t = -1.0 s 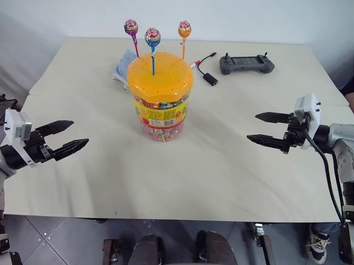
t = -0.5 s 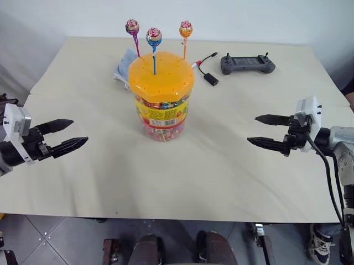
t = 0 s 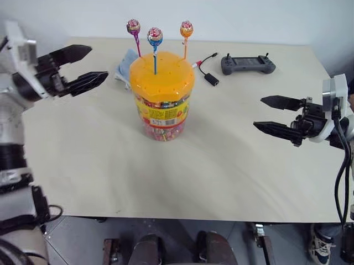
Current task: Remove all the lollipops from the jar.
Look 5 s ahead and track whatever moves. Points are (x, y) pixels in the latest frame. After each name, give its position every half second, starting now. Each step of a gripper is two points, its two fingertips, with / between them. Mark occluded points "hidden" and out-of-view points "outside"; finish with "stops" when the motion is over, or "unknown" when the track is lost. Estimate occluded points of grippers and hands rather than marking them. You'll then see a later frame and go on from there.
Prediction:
purple lollipop: (136, 36) (136, 35) (112, 31) (78, 28) (57, 84) (51, 130) (50, 139) (50, 139) hidden hidden (53, 137)
blue lollipop: (155, 47) (155, 47) (149, 47) (140, 47) (137, 47) (139, 47) (140, 47) (142, 46) (147, 44) (148, 34) (95, 14)
orange lollipop: (186, 38) (188, 36) (186, 37) (181, 38) (178, 38) (179, 38) (180, 38) (180, 38) (186, 38) (189, 37) (186, 38)
left gripper: (92, 49)/(108, 73) (127, 33)/(144, 51) (110, 34)/(120, 43) (84, 34)/(88, 38) (64, 88)/(67, 91) (62, 129)/(65, 131) (49, 106)/(69, 114) (84, 67)/(98, 92) (138, 51)/(148, 75) (158, 44)/(162, 51) (106, 26)/(109, 28)
right gripper: (261, 99)/(253, 123) (258, 81)/(250, 107) (260, 73)/(253, 101) (262, 67)/(256, 96) (256, 65)/(252, 94) (245, 66)/(243, 94) (240, 69)/(239, 100) (230, 70)/(229, 104) (242, 72)/(238, 104) (255, 72)/(247, 104) (259, 69)/(254, 101)

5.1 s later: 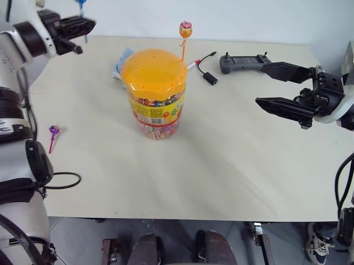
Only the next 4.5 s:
purple lollipop: (53, 137) (55, 136) hidden (54, 136) (49, 139) (42, 144) (41, 144) (43, 143) (46, 141) (50, 139)
blue lollipop: (82, 9) (77, 125) (83, 135) (87, 136) (81, 138) (74, 141) (73, 141) (75, 140) (78, 139) (80, 137)
orange lollipop: (185, 38) (187, 39) (186, 39) (185, 39) (180, 39) (172, 36) (188, 29) (248, 67) (256, 135) (241, 124)
left gripper: (93, 22)/(96, 24) (82, 130)/(84, 132) (77, 128)/(89, 133) (75, 103)/(96, 115) (88, 67)/(104, 94) (88, 73)/(102, 104) (88, 71)/(101, 102) (83, 79)/(93, 109) (71, 100)/(79, 129) (66, 100)/(76, 123)
right gripper: (259, 68)/(256, 100) (250, 83)/(251, 115) (253, 75)/(252, 107) (245, 64)/(241, 93) (199, 52)/(190, 68) (173, 36)/(165, 46) (187, 26)/(184, 28) (248, 65)/(246, 68) (259, 132)/(254, 135) (269, 123)/(252, 134)

